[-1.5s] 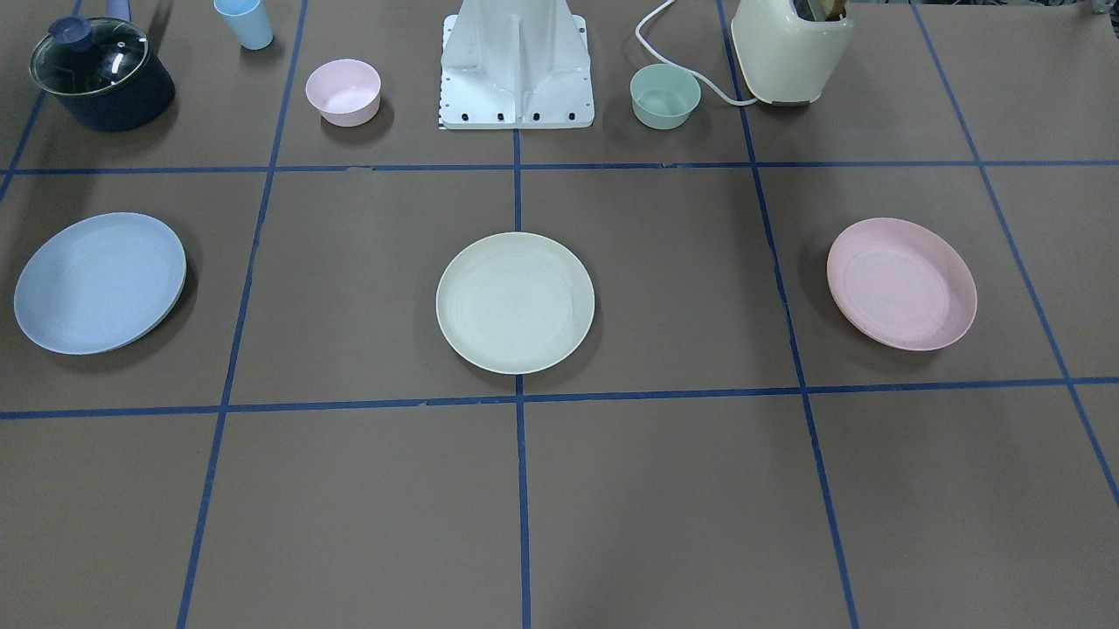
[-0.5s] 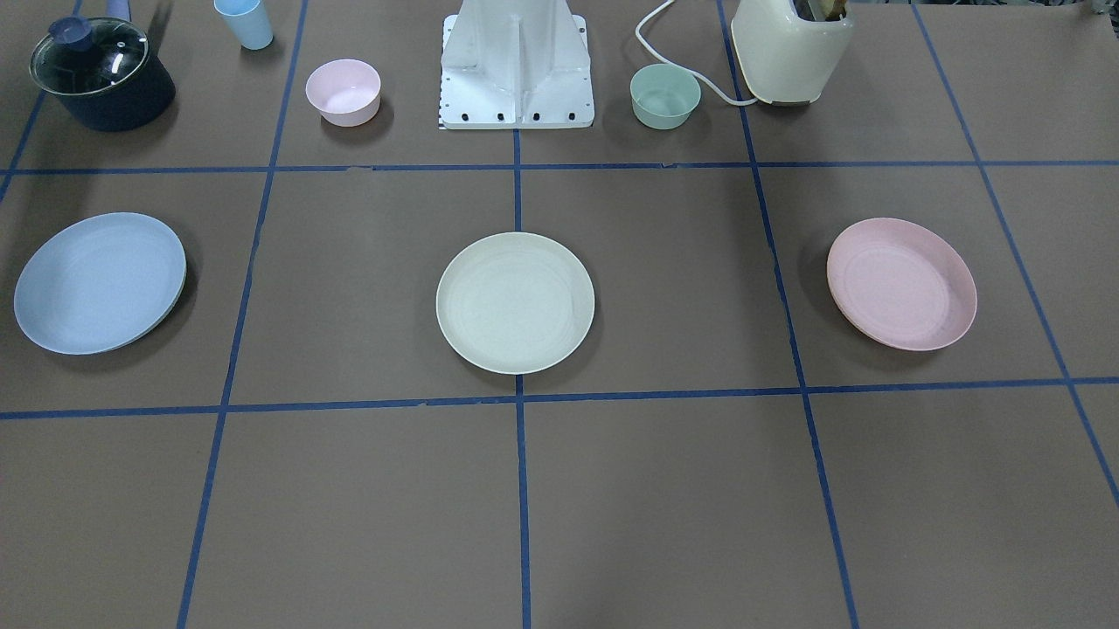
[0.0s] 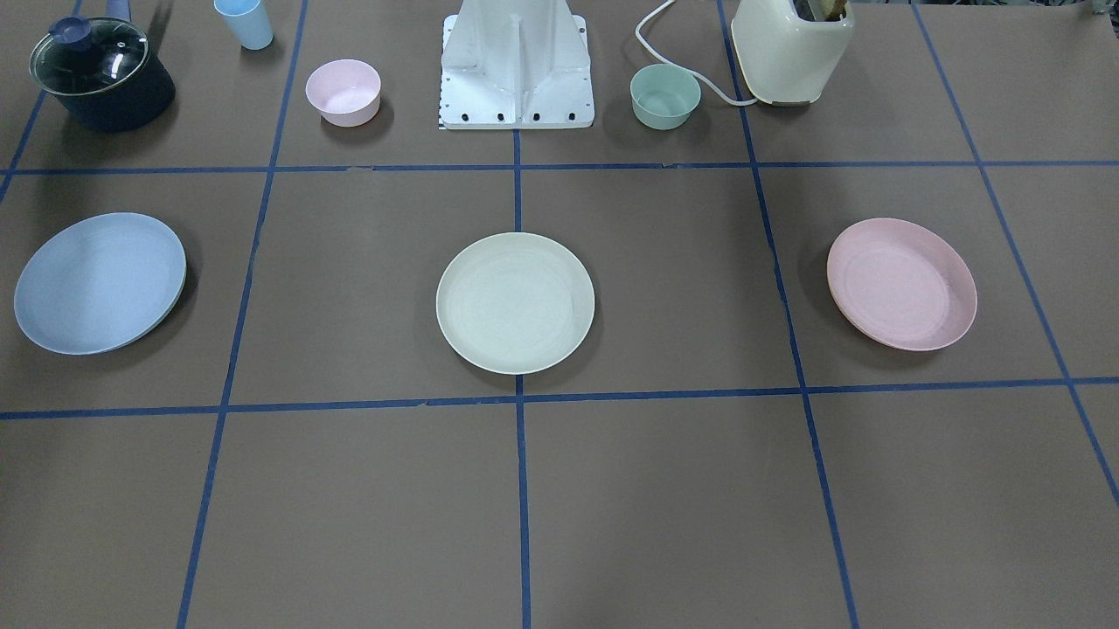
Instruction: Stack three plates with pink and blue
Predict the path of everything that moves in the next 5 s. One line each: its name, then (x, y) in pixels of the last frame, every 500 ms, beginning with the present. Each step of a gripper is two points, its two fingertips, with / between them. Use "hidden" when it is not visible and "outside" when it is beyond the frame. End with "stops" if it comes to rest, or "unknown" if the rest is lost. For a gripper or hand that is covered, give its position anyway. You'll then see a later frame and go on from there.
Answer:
pink plate: (902, 283) (902, 283) (902, 283) (902, 283) (902, 283) (883, 271) (861, 258) (784, 249) (707, 243) (631, 260) (555, 276)
robot's left gripper: outside outside/(1083, 238) (1068, 279)/(1009, 258) (1011, 288)/(961, 275) (980, 289)/(943, 279) (958, 286)/(946, 283) (935, 276)/(931, 275) (908, 266)/(904, 264) (791, 259)/(788, 258) (627, 280)/(625, 279) (596, 292)/(593, 292)

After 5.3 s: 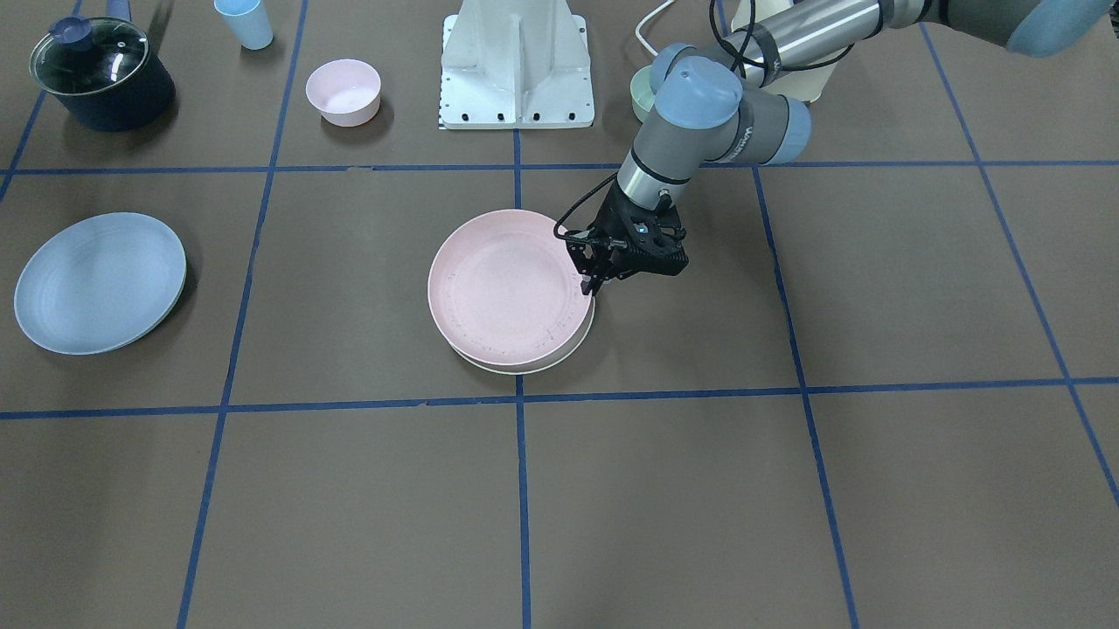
blue plate: (100, 283) (100, 283) (100, 283) (100, 283) (100, 283) (102, 283) (124, 282) (145, 281) (199, 290) (368, 290) (475, 286)
robot's left gripper: (589, 290)/(586, 289) (608, 289)/(574, 282) (739, 282)/(676, 256) (883, 290)/(812, 257) (896, 291)/(823, 258) stops
robot's right gripper: outside outside outside (24, 270)/outside (46, 279)/(1, 287) (43, 283)/(3, 289) (29, 289)/(24, 289) (52, 287)/(48, 288) (150, 306)/(147, 307) (323, 302)/(320, 302) (404, 282)/(401, 282)

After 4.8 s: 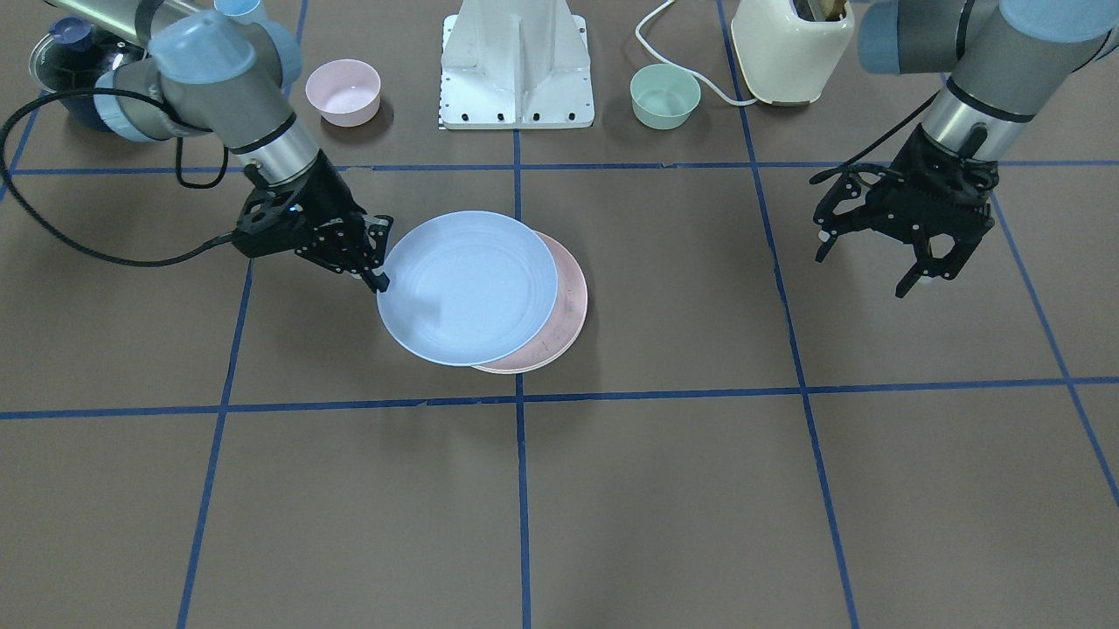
blue plate: (469, 288) (483, 284) (497, 281) (507, 281) (507, 291) stops
robot's left gripper: (894, 292)/(822, 259) (894, 292)/(821, 260) (894, 293)/(821, 260) (894, 293)/(822, 260) (894, 292)/(822, 259) (901, 290)/(829, 259) (984, 291)/(905, 264) outside/(1067, 249) outside outside outside
robot's right gripper: (386, 289)/(383, 290) (415, 275)/(412, 276) (430, 277)/(427, 277) (427, 287)/(424, 287) (430, 293)/(415, 295) (438, 304)/(376, 306) (281, 339)/(200, 347) outside outside outside outside

